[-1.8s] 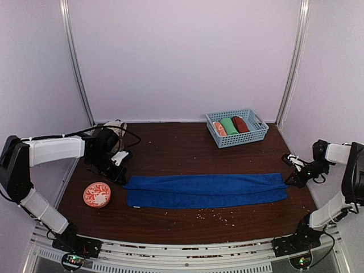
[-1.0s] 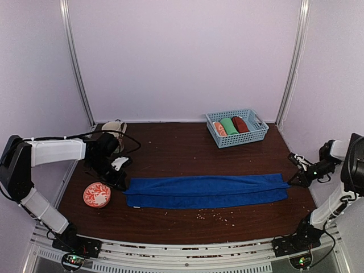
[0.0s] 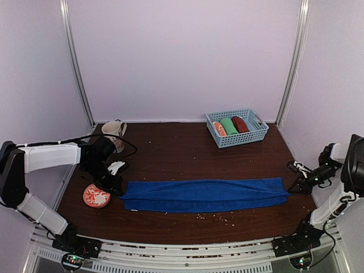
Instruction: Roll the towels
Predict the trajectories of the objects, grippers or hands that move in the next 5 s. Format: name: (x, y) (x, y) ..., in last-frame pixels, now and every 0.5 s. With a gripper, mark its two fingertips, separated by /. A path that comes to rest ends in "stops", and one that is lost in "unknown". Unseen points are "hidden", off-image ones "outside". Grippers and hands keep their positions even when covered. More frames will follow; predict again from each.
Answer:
blue towel: (205, 196) (205, 197) (205, 198) (205, 198) (205, 198) (205, 197) (205, 195) (204, 191) (204, 182) (206, 181) (209, 181)
robot's left gripper: (122, 195)/(122, 195) (122, 197)/(122, 197) (120, 177)/(125, 178) (127, 176)/(132, 177) (135, 185)/(135, 185) (136, 180)/(136, 180) (135, 177)/(135, 177) (135, 177)/(135, 177) (132, 168)/(132, 168) (137, 175)/(137, 175) (130, 199)/(130, 199)
robot's right gripper: (289, 191)/(289, 191) (291, 194)/(292, 193) (299, 181)/(301, 177) (295, 170)/(298, 166) (275, 176)/(277, 174) (273, 171)/(275, 170) (275, 166)/(276, 166) (276, 184)/(277, 184) (273, 166)/(274, 165) (278, 174)/(280, 172) (283, 184)/(286, 182)

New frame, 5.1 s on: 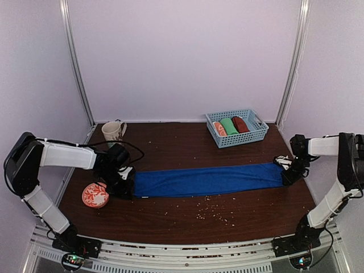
blue towel: (209, 181) (212, 180) (212, 180) (212, 180) (212, 180) (215, 180) (216, 179) (212, 179) (204, 179) (197, 179) (190, 179)
robot's left gripper: (130, 199)/(130, 199) (135, 173)/(140, 174) (149, 173)/(149, 173) (142, 193)/(142, 193) (143, 192)/(143, 192) (142, 190)/(142, 190) (141, 183)/(141, 183) (137, 183)/(137, 183) (136, 186)/(136, 186) (139, 186)/(139, 186) (139, 186)/(139, 186)
robot's right gripper: (284, 184)/(287, 182) (284, 159)/(292, 156) (279, 161)/(290, 159) (279, 172)/(288, 170) (279, 173)/(285, 171) (284, 169)/(284, 169) (280, 168)/(280, 168) (261, 163)/(262, 163) (233, 164)/(233, 164) (207, 161)/(207, 162) (181, 163)/(181, 163)

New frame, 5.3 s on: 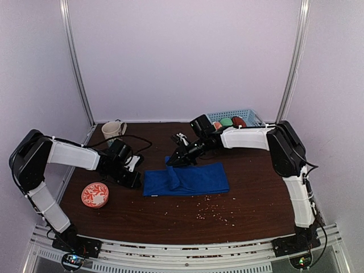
blue towel: (187, 180) (184, 180) (183, 180) (183, 181) (183, 181) (183, 181) (182, 182) (186, 189) (189, 187) (194, 185) (195, 185)
robot's left gripper: (141, 185)/(141, 185) (141, 185)/(141, 185) (142, 185)/(142, 185) (140, 185)/(140, 185) (141, 161)/(141, 161) (153, 185)/(153, 185) (141, 186)/(141, 186) (156, 156)/(156, 156) (172, 168)/(172, 168) (184, 154)/(187, 154) (162, 157)/(166, 156)
robot's right gripper: (167, 165)/(168, 165) (157, 169)/(157, 169) (152, 171)/(152, 171) (148, 171)/(152, 174) (166, 156)/(170, 156) (196, 165)/(199, 164) (213, 174)/(216, 172) (219, 188)/(222, 186) (226, 174)/(229, 172) (226, 162)/(228, 160) (218, 183)/(220, 181)

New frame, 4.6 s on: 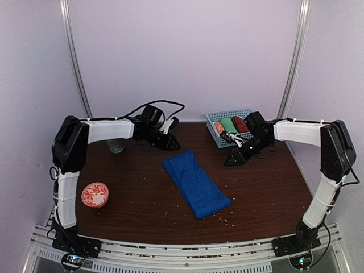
robot's left gripper: (176, 148)/(179, 148) (164, 158)/(168, 157) (167, 161)/(171, 159) (170, 161)/(173, 160) (171, 159)/(171, 159) (166, 156)/(166, 156) (160, 164)/(161, 163) (172, 150)/(173, 150) (182, 170)/(182, 170) (188, 160)/(190, 160) (174, 131)/(182, 133)
robot's right gripper: (224, 165)/(227, 163) (219, 188)/(221, 185) (220, 190)/(222, 187) (220, 191)/(222, 189) (220, 193)/(222, 190) (220, 194)/(222, 191) (220, 194)/(222, 191) (223, 193)/(225, 189) (222, 210)/(222, 206) (217, 216)/(217, 210) (216, 128)/(228, 118)

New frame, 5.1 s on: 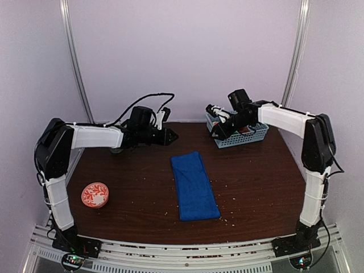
robot's left gripper: (175, 137)/(178, 137) (180, 160)/(180, 160) (179, 172)/(179, 172) (177, 166)/(179, 166) (189, 176)/(193, 189) (194, 210)/(194, 221) (198, 212)/(198, 222) (199, 207)/(200, 218) (203, 212)/(204, 217) (202, 215)/(202, 216) (199, 213)/(199, 213)
robot's right gripper: (210, 137)/(215, 133) (193, 158)/(195, 157) (195, 160)/(198, 159) (194, 158)/(198, 157) (220, 137)/(225, 132) (236, 177)/(240, 169) (234, 183)/(237, 176) (235, 181)/(238, 173) (234, 183)/(237, 175) (236, 177)/(239, 169) (236, 201)/(236, 191)

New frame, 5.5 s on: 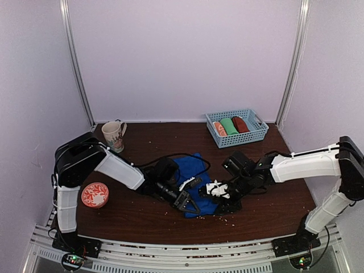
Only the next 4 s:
robot's left gripper: (199, 212)/(199, 212) (199, 212)/(199, 212) (194, 216)/(194, 216) (189, 213)/(189, 213) (183, 196)/(186, 202) (192, 216)/(192, 225) (191, 212)/(190, 222) (193, 212)/(192, 221) (197, 212)/(197, 217)
robot's right gripper: (214, 214)/(213, 203) (208, 214)/(207, 211) (204, 218)/(204, 217) (203, 215)/(203, 215) (205, 214)/(205, 214) stops

